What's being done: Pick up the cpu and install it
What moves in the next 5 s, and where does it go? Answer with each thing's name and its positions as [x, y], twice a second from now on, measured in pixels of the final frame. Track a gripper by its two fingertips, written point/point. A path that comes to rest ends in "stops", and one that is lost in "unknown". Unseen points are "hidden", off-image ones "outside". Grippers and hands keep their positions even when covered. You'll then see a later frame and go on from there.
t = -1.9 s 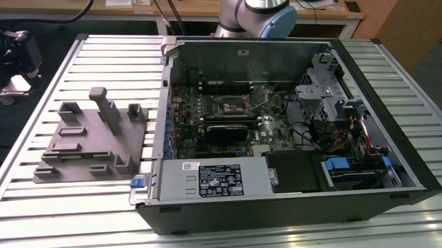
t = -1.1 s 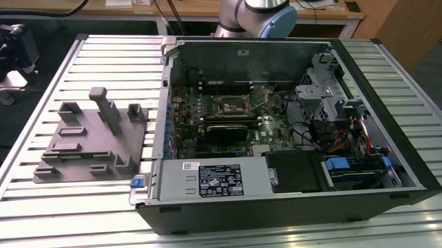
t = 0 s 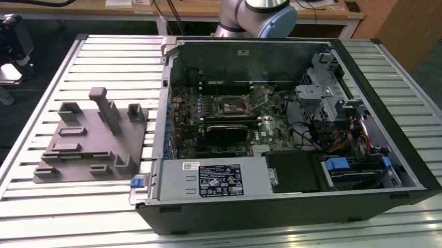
silver square CPU: [6, 74] [4, 69] [2, 66] [1, 64] [0, 62] [2, 62] [3, 62] [8, 62] [12, 62] [16, 62] [20, 62]
gripper: [35, 81]/[9, 81] [32, 78]/[6, 78] [30, 75]/[3, 75] [27, 72]/[0, 72] [27, 71]/outside [27, 70]/[0, 71] [32, 70]/[5, 71] [36, 70]/[9, 71] [40, 70]/[13, 71] [44, 70]/[17, 70] [48, 70]/[21, 70]

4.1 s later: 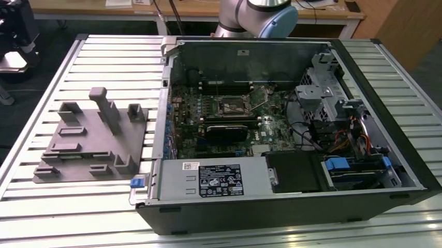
silver square CPU: [12, 62] [16, 62] [21, 62] [26, 62] [31, 62] [36, 62] [42, 62] [46, 62] [51, 62] [56, 62] [60, 62]
gripper: [41, 70]/[13, 71] [45, 70]/[17, 70] [49, 70]/[21, 70] [53, 70]/[26, 70] [58, 70]/[31, 70] [63, 70]/[36, 70] [67, 70]/[40, 70] [72, 70]/[45, 70] [76, 70]/[49, 70] [80, 70]/[53, 70] [84, 70]/[58, 70]

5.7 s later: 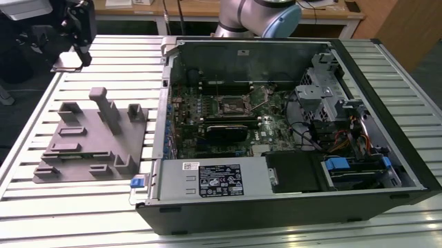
silver square CPU: [68, 62] [74, 62] [81, 61] [88, 61] [94, 61] [100, 61] [106, 61] [111, 61] [117, 61] [124, 61] [129, 61]
gripper: [91, 70]/[65, 70] [97, 70]/[70, 70] [103, 70]/[77, 70] [110, 70]/[83, 70] [116, 70]/[90, 70] [121, 69]/[95, 70] [127, 69]/[101, 70] [132, 69]/[106, 69] [138, 69]/[112, 69] [143, 69]/[117, 69] [148, 69]/[123, 69]

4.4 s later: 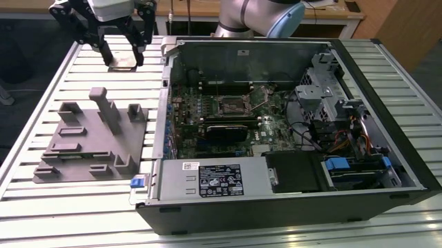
silver square CPU: [123, 61] [128, 61] [133, 61] [139, 61] [146, 61] [152, 61] [157, 61] [163, 61] [168, 61] [174, 61] [183, 61]
gripper: [142, 69]/[116, 69] [147, 69]/[122, 69] [153, 69]/[127, 69] [158, 69]/[133, 69] [164, 69]/[138, 69] [169, 69]/[144, 69] [174, 69]/[149, 69] [179, 69]/[154, 69] [183, 69]/[158, 69] [189, 69]/[164, 69] [198, 69]/[173, 69]

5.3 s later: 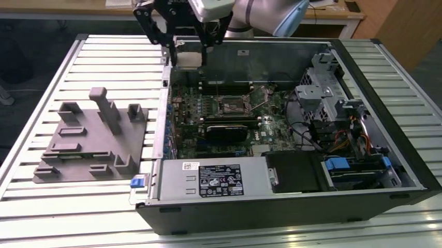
silver square CPU: [189, 61] [200, 62] [211, 64] [219, 66] [224, 68] [227, 71] [230, 73] [232, 76] [233, 78] [233, 80] [234, 83]
gripper: [203, 69]/[178, 69] [213, 69]/[189, 69] [223, 71]/[199, 71] [232, 73]/[208, 73] [237, 75]/[214, 75] [239, 77]/[218, 77] [241, 79]/[220, 79] [242, 81]/[222, 81] [243, 84]/[223, 84] [243, 86]/[223, 86] [243, 88]/[224, 88]

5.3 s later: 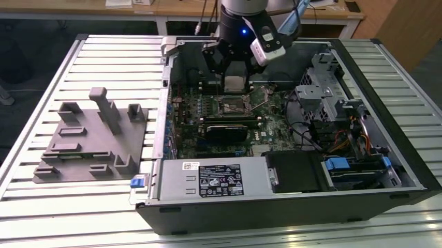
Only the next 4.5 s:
silver square CPU: [234, 84] [235, 85] [235, 86] [235, 87] [235, 89] [235, 90] stops
gripper: [243, 89]/[224, 89] [244, 89]/[225, 89] [244, 90]/[225, 90] [244, 91]/[226, 91] [243, 92]/[225, 92] [243, 94]/[226, 94] stops

